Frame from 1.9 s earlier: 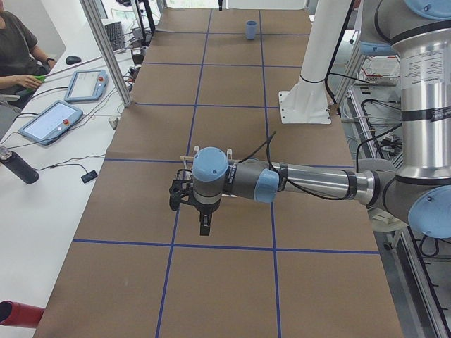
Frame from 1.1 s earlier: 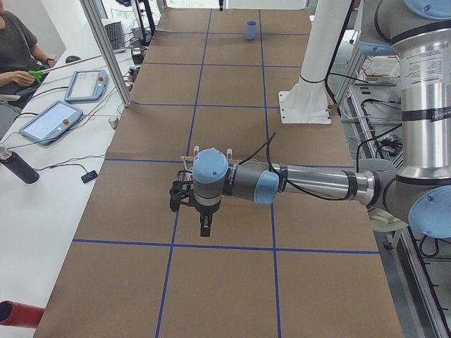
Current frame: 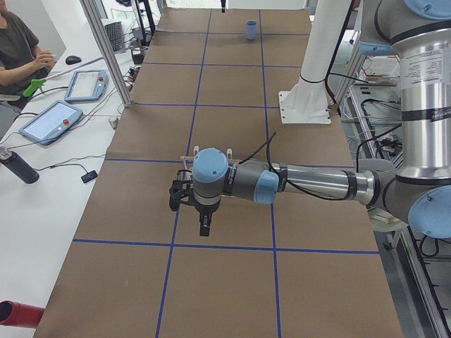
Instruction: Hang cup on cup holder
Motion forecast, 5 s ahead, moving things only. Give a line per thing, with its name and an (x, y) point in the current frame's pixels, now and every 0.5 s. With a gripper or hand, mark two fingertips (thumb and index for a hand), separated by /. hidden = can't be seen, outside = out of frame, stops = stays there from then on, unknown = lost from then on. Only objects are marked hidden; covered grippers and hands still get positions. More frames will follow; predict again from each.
light blue cup: (251, 30) (251, 30) (251, 30) (251, 30) (251, 30) (251, 30) (250, 29) (246, 25) (241, 22) (235, 18) (220, 18)
hand (person's right) on the left: (49, 58)/(55, 60) (61, 60)/(67, 60) (72, 62)/(79, 60) (72, 62)/(79, 60) (71, 62)/(79, 60) (71, 61)/(78, 60) (71, 61)/(78, 60) (71, 61)/(78, 60) (71, 61)/(78, 60) (72, 61)/(79, 59) (76, 55)/(83, 53)
hand (person's left) on the right: (49, 54)/(54, 56) (52, 57)/(57, 60) (56, 61)/(60, 63) outside outside outside outside outside outside outside outside
robot's left gripper: (204, 231)/(207, 206) (204, 230)/(207, 206) (205, 231)/(207, 206) (205, 230)/(207, 205) (205, 230)/(207, 205) (205, 230)/(207, 205) (205, 230)/(207, 205) (205, 230)/(207, 205) (204, 229)/(206, 205) (199, 214)/(204, 189) (184, 188)/(195, 167)
robot's right gripper: (223, 11)/(222, 6) (232, 15)/(230, 10) (242, 17)/(240, 12) (248, 19)/(245, 15) (250, 21)/(247, 16) (251, 22)/(247, 17) (252, 23)/(249, 19) (250, 22)/(249, 21) (245, 16)/(245, 15) (236, 13)/(236, 13) (219, 10)/(219, 10)

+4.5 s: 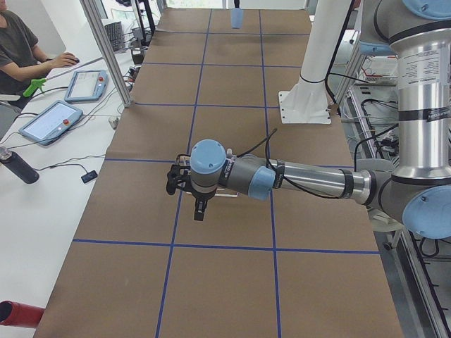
light blue cup: (237, 18) (221, 18) (206, 18) (193, 21) (189, 30) (194, 32) (201, 34) (208, 34) (214, 36) (220, 38) (225, 40)
hand (person's right) on the left: (71, 61)/(78, 60) (75, 55)/(82, 53) (79, 49)/(86, 47) (88, 42)/(95, 39) (110, 33)/(117, 30) (85, 50)/(92, 49) (71, 61)/(78, 60) stops
robot's left gripper: (199, 216)/(204, 192) (185, 190)/(196, 169) (173, 172)/(184, 153) (168, 154)/(177, 135) (171, 131)/(177, 112) (183, 113)/(186, 93) (191, 101)/(190, 81) (199, 87)/(196, 67) (206, 74)/(201, 54) (211, 63)/(204, 44) (218, 60)/(209, 44)
robot's right gripper: (237, 13)/(237, 14) (221, 10)/(221, 10) (204, 10)/(204, 11) (193, 15)/(193, 15) (192, 26)/(192, 26) (197, 31)/(197, 31) (203, 31)/(203, 32) (213, 33)/(213, 34) (223, 39)/(223, 40) (227, 42)/(228, 43) (229, 42)/(229, 42)

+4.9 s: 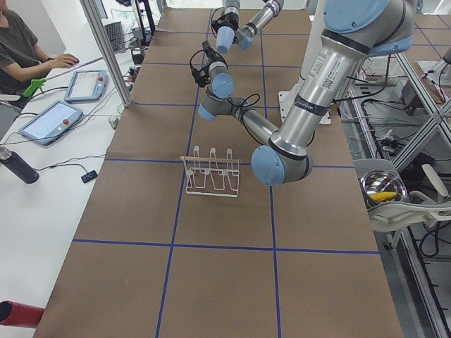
light blue cup: (224, 40) (226, 41) (229, 42) (231, 43) (233, 42) (234, 42) (235, 42) (227, 40) (206, 48) (182, 60) (174, 83)
hand (person's right) on the left: (71, 61)/(78, 61) (72, 60)/(78, 61) (73, 59)/(78, 61) (73, 57)/(78, 62) (70, 58)/(75, 62) (68, 57)/(72, 62) (66, 56)/(70, 59) stops
robot's left gripper: (216, 61)/(207, 44) (222, 59)/(213, 43) (227, 58)/(217, 43) (230, 58)/(221, 43) (233, 57)/(224, 42) (236, 57)/(227, 42) (236, 55)/(229, 44) (232, 53)/(225, 42) (204, 55)/(198, 40) (180, 75)/(176, 58) (168, 97)/(167, 80)
robot's right gripper: (228, 41)/(229, 42) (229, 43)/(230, 44) (232, 45)/(232, 46) (234, 46)/(235, 47) (235, 46)/(236, 47) (236, 46)/(237, 47) (237, 44)/(240, 50) (232, 31)/(237, 47) (230, 30)/(230, 44) (226, 28)/(222, 36) (218, 24)/(215, 25)

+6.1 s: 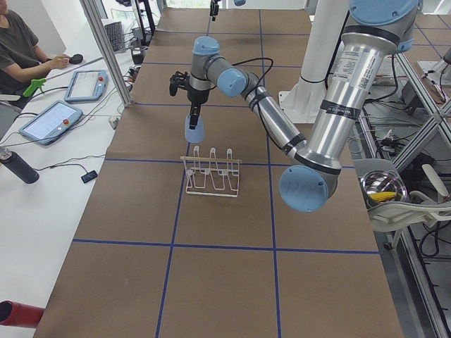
light blue cup: (195, 129) (195, 133) (196, 137) (197, 141) (196, 145) (196, 149) (198, 154) (199, 156) (199, 156) hidden hidden
hand (person's right) on the left: (66, 56)/(71, 58) (66, 56)/(71, 58) (66, 56)/(71, 57) (66, 56)/(71, 56) (68, 55)/(74, 56) (71, 54)/(76, 56) (72, 54)/(77, 55) (73, 55)/(80, 57) (74, 58)/(82, 60) stops
robot's left gripper: (192, 128)/(194, 117) (194, 135)/(196, 124) (194, 138)/(196, 127) (193, 141)/(195, 130) (190, 146)/(192, 135) (190, 150)/(192, 139) (193, 151)/(195, 138) (194, 148)/(198, 133) (181, 173)/(190, 156) (169, 212)/(181, 191) (169, 215)/(181, 194)
robot's right gripper: (212, 20)/(210, 15) (213, 16)/(210, 11) (214, 16)/(211, 11) (214, 16)/(211, 11) (214, 16)/(211, 11) (214, 17)/(211, 12) (214, 17)/(211, 12) (213, 16)/(211, 11) (210, 9)/(209, 3) (213, 6)/(212, 0) (214, 6)/(213, 0)

